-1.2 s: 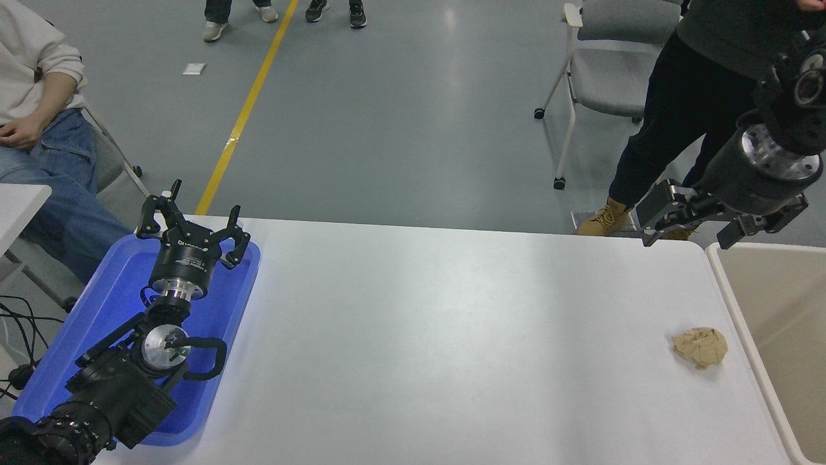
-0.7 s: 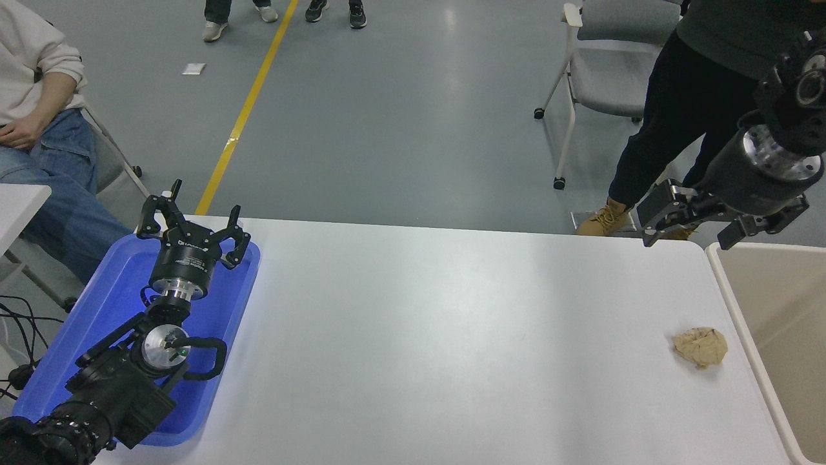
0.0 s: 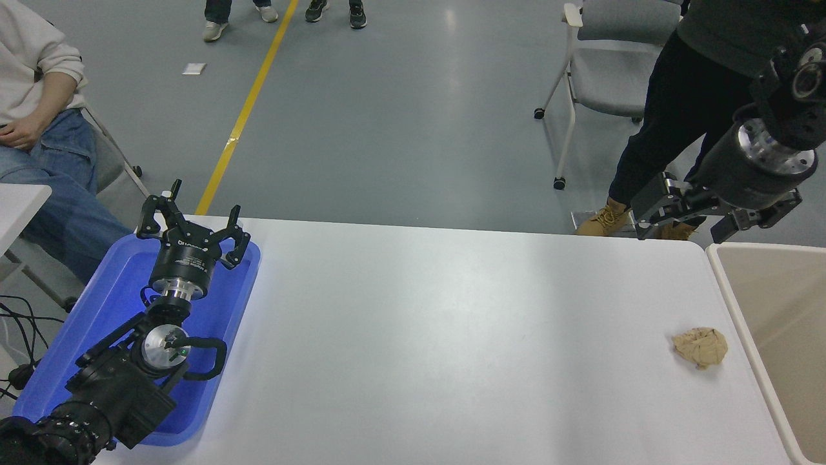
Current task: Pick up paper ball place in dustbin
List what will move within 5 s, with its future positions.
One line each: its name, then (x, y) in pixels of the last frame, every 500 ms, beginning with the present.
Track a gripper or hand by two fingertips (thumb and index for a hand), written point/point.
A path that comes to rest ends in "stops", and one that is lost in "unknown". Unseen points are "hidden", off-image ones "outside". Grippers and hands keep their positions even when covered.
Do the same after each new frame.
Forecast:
crumpled brown paper ball: (701, 346) (701, 346) (701, 346) (701, 346) (701, 346) (701, 346) (701, 346) (701, 346) (700, 347) (699, 340) (704, 325)
right gripper: (640, 235)/(716, 239) (641, 233)/(718, 236) (651, 227)/(726, 232) (673, 203)/(748, 213) (697, 209)/(764, 221) (710, 253)/(726, 262) (696, 295)/(709, 306) (684, 311)/(703, 329) (675, 319)/(698, 343) (677, 323)/(688, 342) (689, 315)/(687, 330)

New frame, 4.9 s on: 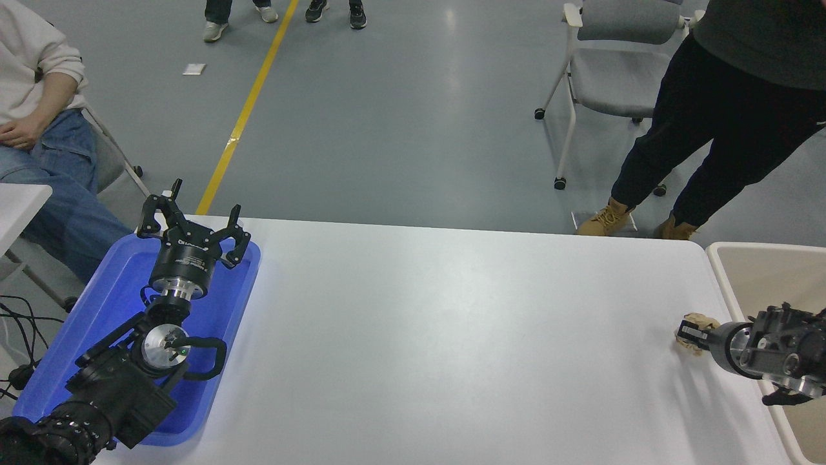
crumpled brown paper ball: (698, 333) (728, 294) (767, 241) (806, 204) (820, 199) hidden hidden hidden hidden (801, 385) hidden
right gripper: (681, 325)/(679, 338) (721, 274)/(718, 297) (766, 209)/(762, 243) (809, 165)/(799, 208) outside outside outside outside outside outside outside
human hand (standing person) on the right: outside outside outside outside outside outside outside (784, 171)/(764, 188) (730, 170)/(713, 176) (767, 185)/(750, 195) outside

